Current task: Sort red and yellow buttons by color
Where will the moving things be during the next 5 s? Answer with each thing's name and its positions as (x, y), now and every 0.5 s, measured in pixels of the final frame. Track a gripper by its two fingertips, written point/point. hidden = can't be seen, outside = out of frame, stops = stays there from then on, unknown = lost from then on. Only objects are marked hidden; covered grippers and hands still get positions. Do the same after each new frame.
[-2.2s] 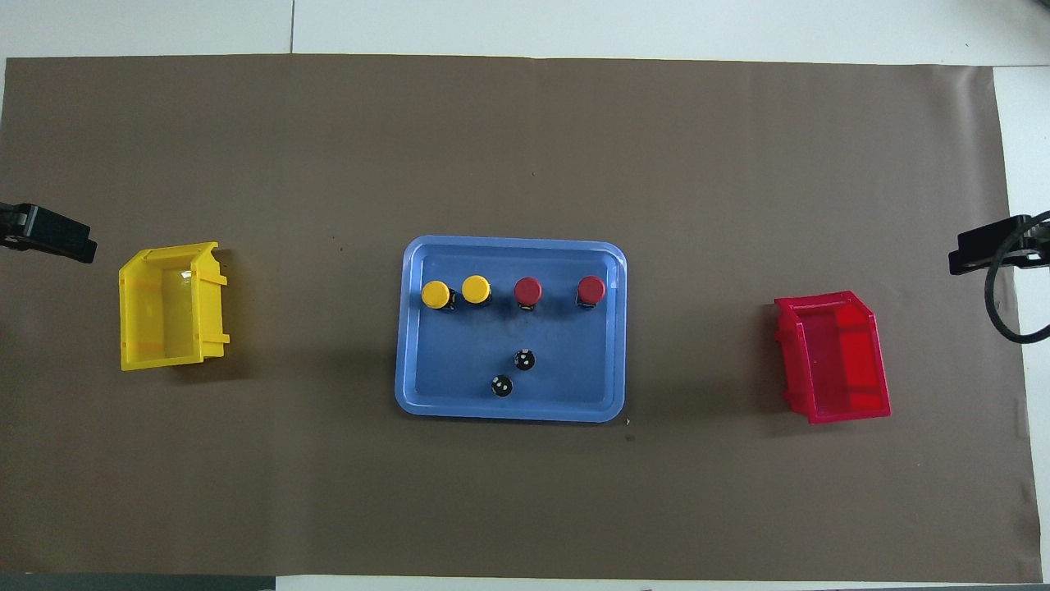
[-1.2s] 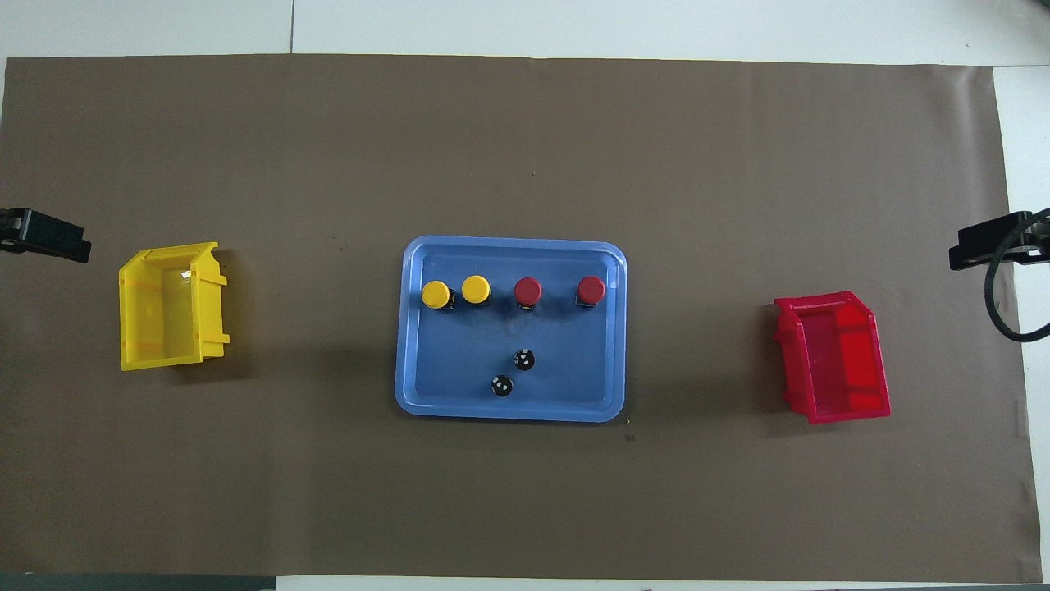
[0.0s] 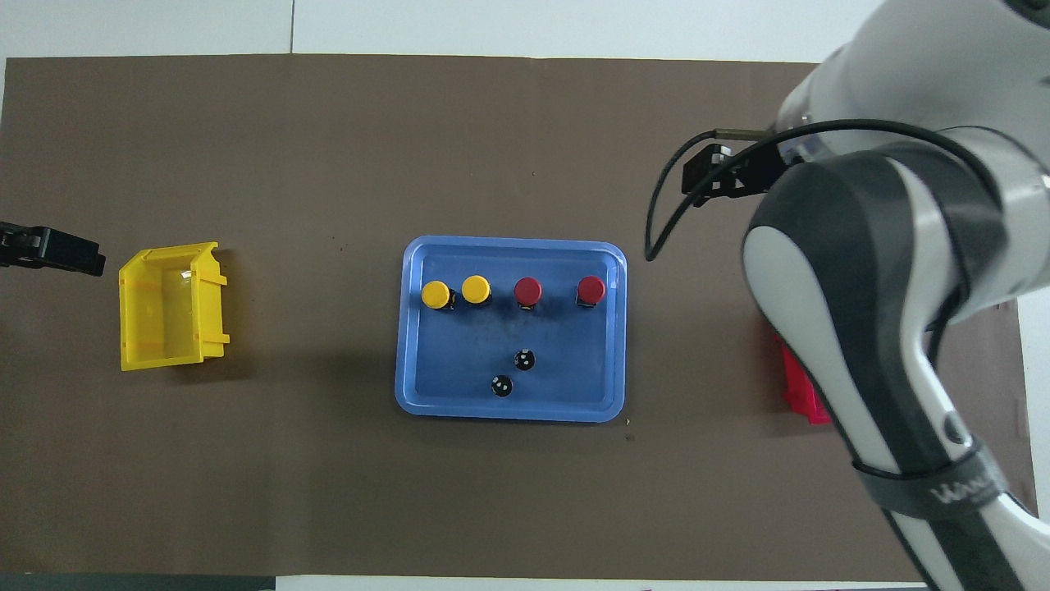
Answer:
red push button: (589, 292) (589, 292) (589, 292) (589, 292) (589, 292) hidden hidden hidden hidden (802, 289) (856, 346)
robot's left gripper: (91, 263)/(3, 255) (92, 262)/(4, 254) (92, 262)/(4, 254) (92, 261)/(4, 254) (92, 261)/(4, 254) (92, 262)/(4, 254) (92, 262)/(4, 254) (95, 262)/(7, 255) (181, 250)/(97, 247) (391, 267)/(323, 271) (434, 272)/(384, 278)
robot's right gripper: (749, 206)/(668, 198) (646, 249)/(579, 243) (635, 278)/(573, 274) (625, 277)/(568, 275) (620, 279)/(572, 277) (617, 283)/(574, 282) (609, 289)/(570, 289) (603, 288)/(577, 289) (623, 270)/(596, 270) (830, 283)/(798, 288) (892, 338)/(862, 343)

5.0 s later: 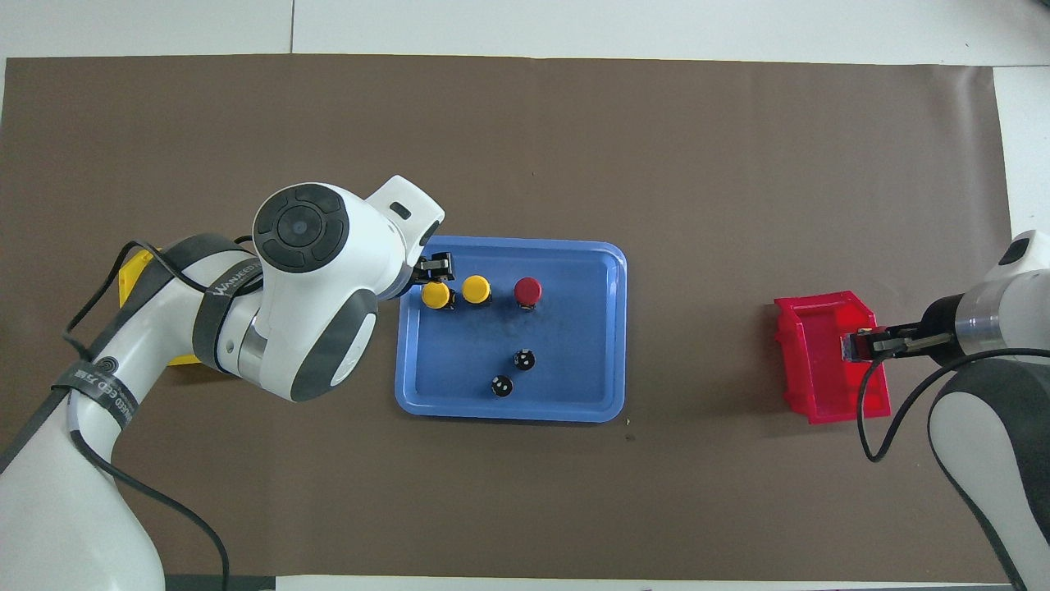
red push button: (858, 348) (851, 363) (841, 375) (833, 382) (833, 382) (834, 382) (837, 382) (837, 382) hidden (837, 382) (837, 382)
yellow push button: (438, 295) (438, 295) (438, 295) (426, 291) (342, 275) (146, 271) (137, 299) (159, 323) (165, 331) stops
robot's left gripper: (435, 272)/(385, 278) (451, 287)/(403, 293) (448, 291)/(408, 296) (443, 290)/(418, 296) (348, 260)/(317, 268) (123, 263)/(90, 270) (138, 289)/(107, 295) (158, 318)/(129, 324) (171, 326)/(144, 332) (180, 327)/(131, 336) (132, 293)/(56, 307)
robot's right gripper: (890, 339)/(861, 344) (878, 356)/(850, 361) (858, 367)/(832, 371) (849, 378)/(824, 382) (848, 376)/(822, 380) (852, 376)/(818, 382) (865, 353)/(828, 360) (838, 305)/(784, 311) (663, 246)/(605, 244) (571, 260)/(518, 260) (557, 272)/(508, 272)

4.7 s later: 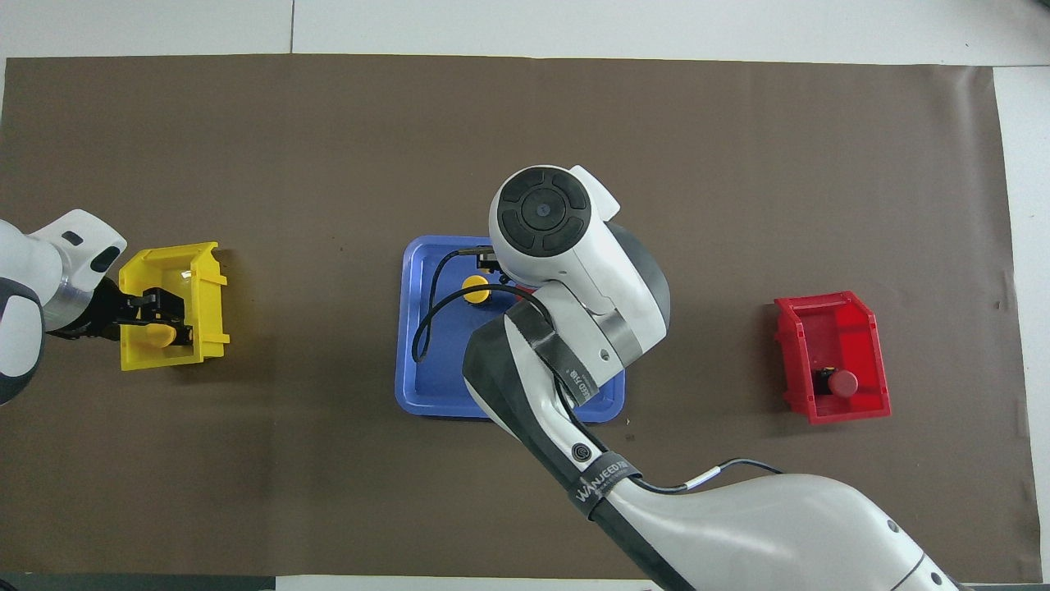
red push button: (528, 292) hidden hidden hidden hidden (722, 286) (808, 314) (834, 334) (830, 341) (825, 341) (820, 341)
yellow push button: (476, 291) (476, 291) (476, 291) (476, 291) (476, 291) (476, 291) (476, 291) hidden hidden (456, 273) (332, 247)
robot's left gripper: (172, 318)/(112, 330) (119, 291)/(38, 304) (106, 266)/(12, 261) (99, 255)/(5, 247) (104, 254)/(11, 247) (156, 228)/(69, 232) (417, 254)/(347, 265) (515, 292)/(455, 302) (501, 276)/(449, 286) (483, 278)/(457, 283) (341, 231)/(309, 237)
robot's right gripper: (562, 267)/(511, 266) (558, 276)/(511, 276) (552, 285)/(509, 286) (548, 292)/(514, 293) (549, 288)/(521, 289) (713, 268)/(680, 268) (859, 311)/(828, 315) (868, 329)/(839, 333) (854, 331)/(826, 334) (845, 334)/(818, 337) (846, 334)/(808, 339)

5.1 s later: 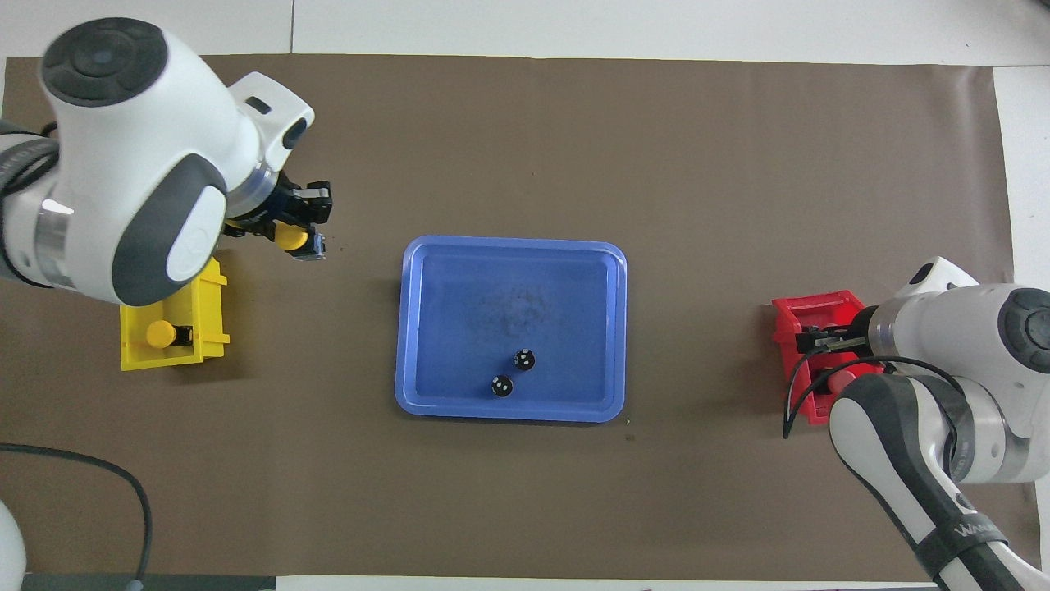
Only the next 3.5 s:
yellow push button: (299, 240) (157, 233) (137, 254) (156, 269) (165, 276) stops
robot's left gripper: (296, 223)/(264, 228) (115, 212)/(82, 215) (142, 242)/(112, 245) (152, 258)/(124, 260) (172, 268)/(138, 271) (169, 251)/(102, 253) (145, 250)/(67, 249) (119, 240)/(32, 237)
robot's right gripper: (851, 332)/(805, 339) (887, 313)/(821, 323) (984, 299)/(900, 310) outside/(995, 270) outside/(993, 253) outside/(1003, 253) stops

